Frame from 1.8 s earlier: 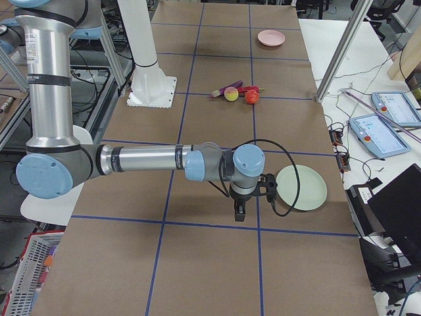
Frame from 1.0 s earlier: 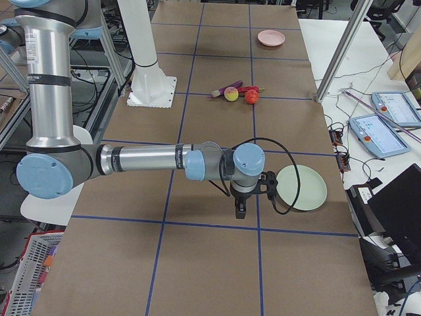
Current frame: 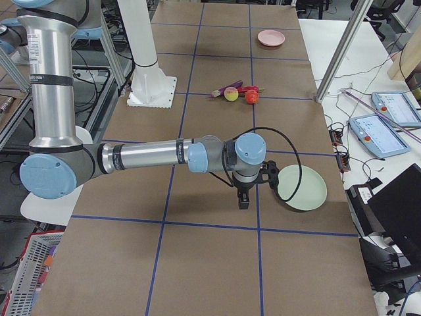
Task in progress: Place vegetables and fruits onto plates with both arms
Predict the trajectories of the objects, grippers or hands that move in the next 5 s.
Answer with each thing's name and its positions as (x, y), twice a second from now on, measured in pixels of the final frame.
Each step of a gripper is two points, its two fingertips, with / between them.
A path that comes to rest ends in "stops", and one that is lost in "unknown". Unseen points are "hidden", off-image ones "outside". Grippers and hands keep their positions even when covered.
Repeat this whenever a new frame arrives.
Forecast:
purple eggplant: (226, 89) (226, 89) (226, 89) (226, 89) (226, 89) (226, 89) (228, 87) (232, 81) (236, 76) (247, 60) (262, 40)
robot's left gripper: outside/(237, 5) (240, 6)/(241, 11) (245, 26)/(248, 30) (243, 51)/(249, 56) (234, 72)/(242, 78) (231, 82)/(239, 88) (231, 85)/(238, 91) (232, 87)/(236, 91) (239, 78)/(243, 81) (252, 60)/(255, 62) (267, 39)/(269, 41)
robot's right gripper: (240, 182)/(242, 204) (239, 181)/(242, 203) (239, 179)/(242, 201) (239, 179)/(242, 200) (239, 178)/(242, 200) (239, 178)/(242, 200) (239, 178)/(242, 200) (239, 178)/(242, 200) (239, 178)/(242, 199) (239, 177)/(242, 199) (241, 175)/(244, 196)

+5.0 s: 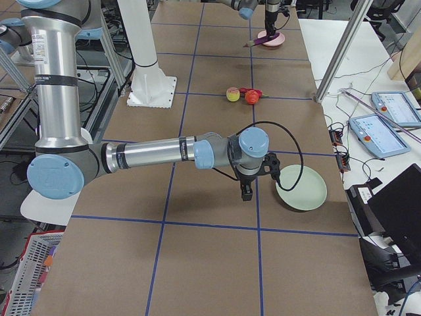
purple eggplant: (262, 40) (266, 35) (270, 30) (271, 32) stops
robot's left gripper: (267, 39)/(269, 41) (274, 28)/(275, 31) (275, 29)/(277, 32) (276, 25)/(280, 32) (280, 24)/(284, 31) (278, 28)/(284, 33) (276, 33)/(282, 37) (274, 33)/(280, 38) stops
robot's right gripper: (241, 175)/(244, 196) (245, 167)/(248, 188) (249, 146)/(251, 165) (249, 116)/(248, 132) (240, 91)/(236, 105) (237, 83)/(229, 95) (239, 83)/(229, 92) (239, 85)/(229, 93) (238, 87)/(227, 95) stops

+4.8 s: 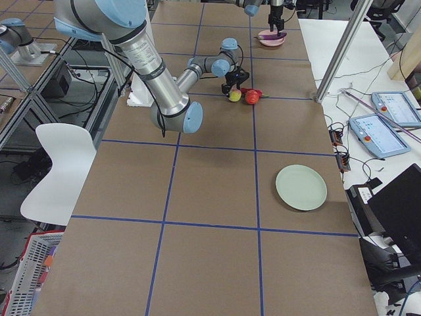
yellow-pink peach: (234, 95) (240, 95) (245, 94) (265, 112) (285, 138) (290, 163) (295, 188) (295, 190) stops
robot's left gripper: (272, 33)/(278, 37) (271, 33)/(278, 37) (269, 37)/(276, 41) (262, 54)/(268, 59) (256, 68)/(260, 74) (255, 74)/(257, 81) (255, 78)/(252, 85) (253, 81)/(246, 88) (250, 86)/(243, 92) (250, 89)/(243, 95) (248, 92)/(245, 95)
robot's right gripper: (237, 90)/(228, 97) (238, 89)/(230, 96) (246, 87)/(237, 94) (264, 101)/(256, 110) (287, 133)/(283, 144) (296, 166)/(294, 178) (298, 172)/(296, 186) (299, 167)/(296, 182) (299, 167)/(296, 183) (298, 168)/(294, 184) (297, 169)/(293, 185)

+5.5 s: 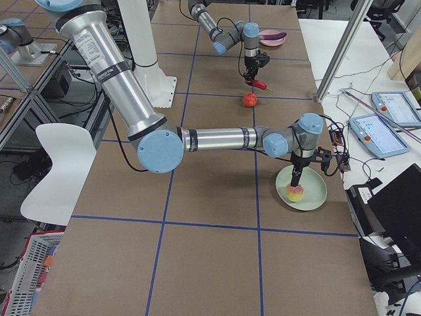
red chili pepper: (259, 85) (266, 60) (273, 34) (274, 28) (271, 31) stops
robot's left gripper: (253, 84)/(251, 86) (264, 62)/(263, 64) (269, 34)/(270, 36) (267, 25)/(268, 27) (265, 26)/(265, 29) (265, 26)/(267, 30) (269, 25)/(272, 31) (271, 28)/(274, 34) stops
robot's right gripper: (297, 169)/(293, 185) (295, 166)/(292, 182) (294, 158)/(291, 174) (293, 151)/(291, 168) (293, 148)/(291, 164) (289, 135)/(285, 151) (269, 107)/(261, 121) (255, 95)/(244, 105) (257, 93)/(244, 101) stops

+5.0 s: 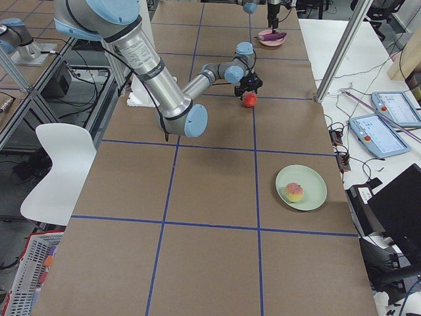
red pomegranate: (250, 100) (250, 100) (250, 100) (251, 100) (266, 113) (281, 127) (293, 144) (299, 169) (299, 178) (297, 178) (294, 178)
robot's right gripper: (255, 94)/(242, 100) (255, 95)/(242, 101) (256, 95)/(243, 101) (257, 96)/(244, 102) (259, 95)/(248, 101) (280, 111)/(271, 119) (302, 148)/(296, 158) (305, 171)/(300, 182) (301, 170)/(297, 180) (299, 166)/(294, 178) (300, 160)/(296, 175)

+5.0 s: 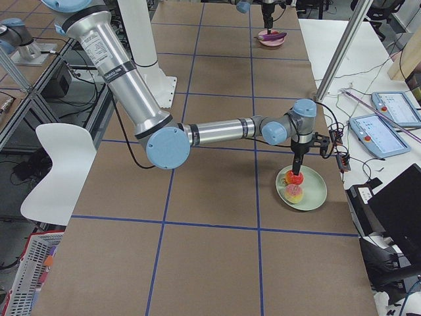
robot's left gripper: (266, 30)/(268, 35) (257, 20)/(256, 26) (246, 10)/(243, 15) (238, 4)/(236, 10) (232, 2)/(231, 8) outside/(229, 2) outside stops
robot's right gripper: (300, 160)/(296, 175) (285, 166)/(284, 185) (260, 177)/(262, 197) (244, 180)/(248, 202) (241, 182)/(244, 204) (241, 184)/(244, 206) (240, 182)/(243, 204) (238, 186)/(240, 208) (237, 186)/(238, 209) stops

